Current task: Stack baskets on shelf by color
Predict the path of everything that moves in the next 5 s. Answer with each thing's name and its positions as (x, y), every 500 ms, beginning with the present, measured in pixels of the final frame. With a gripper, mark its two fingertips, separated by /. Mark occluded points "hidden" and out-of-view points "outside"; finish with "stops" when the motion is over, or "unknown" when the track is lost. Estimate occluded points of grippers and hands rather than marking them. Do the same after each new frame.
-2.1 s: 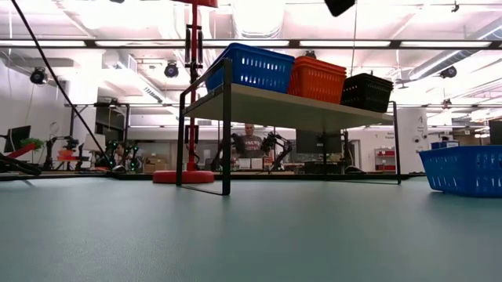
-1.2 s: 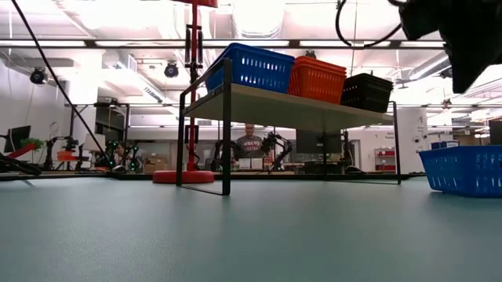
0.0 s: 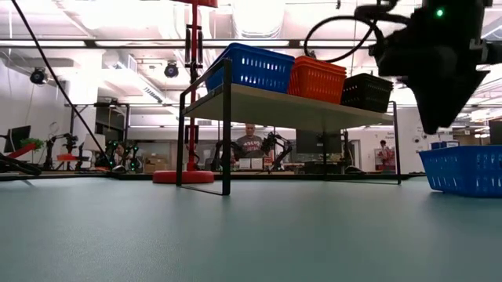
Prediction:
blue plastic basket: (469, 171) (469, 171) (456, 170) (449, 127) (378, 26) hidden (261, 5) (257, 23) (250, 41) (248, 53) (249, 61)
robot's right gripper: (434, 130)/(448, 125) (441, 159)/(456, 153) (441, 158)/(443, 158) (488, 94)/(487, 95) outside outside outside (278, 5)/(278, 5) (270, 37)/(270, 37) (271, 39)/(268, 39) (263, 22)/(260, 22)

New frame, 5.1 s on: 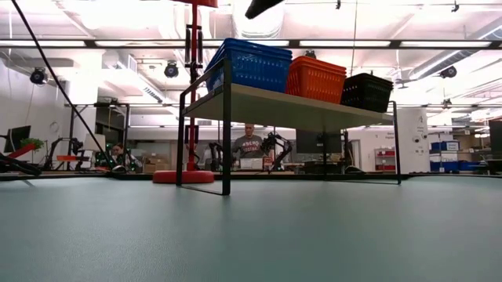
robot's left gripper: outside outside outside outside outside outside outside outside outside (136, 22)/(134, 20) (129, 40)/(126, 38)
robot's right gripper: (252, 20)/(251, 21) (249, 59)/(249, 59) (272, 60)/(272, 60) (278, 43)/(278, 43) (308, 24)/(308, 24) (302, 46)/(302, 46) (299, 51)/(299, 52) (307, 25)/(307, 25) outside (339, 23)/(339, 23) (359, 28)/(359, 28)

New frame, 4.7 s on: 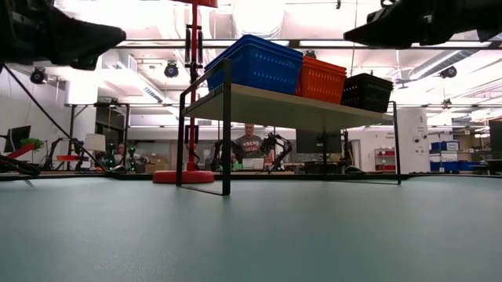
robot's left gripper: (131, 34)/(128, 33) (129, 44)/(127, 43) (133, 54)/(131, 53) stops
robot's right gripper: (344, 32)/(344, 32) (372, 31)/(372, 31) (395, 18)/(395, 18) (403, 16)/(403, 16) (394, 33)/(394, 33) (394, 34)/(394, 34) (394, 34)/(394, 34) (394, 34)/(394, 34) (394, 34)/(394, 34) (394, 34)/(394, 34) (382, 51)/(382, 51)

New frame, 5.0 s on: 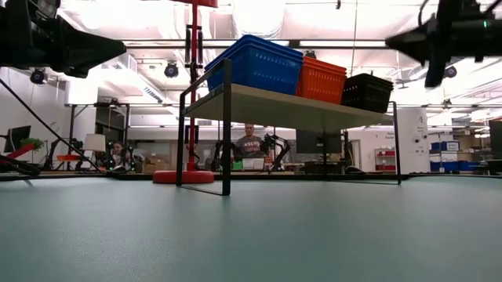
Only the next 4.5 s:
robot's right gripper: (382, 51)/(382, 51) (376, 80)/(376, 80) (379, 92)/(379, 92) (367, 99)/(367, 99) (366, 66)/(366, 66) (375, 13)/(375, 13) (383, 6)/(383, 6) (398, 64)/(398, 64) (415, 73)/(415, 73) (414, 59)/(414, 59)

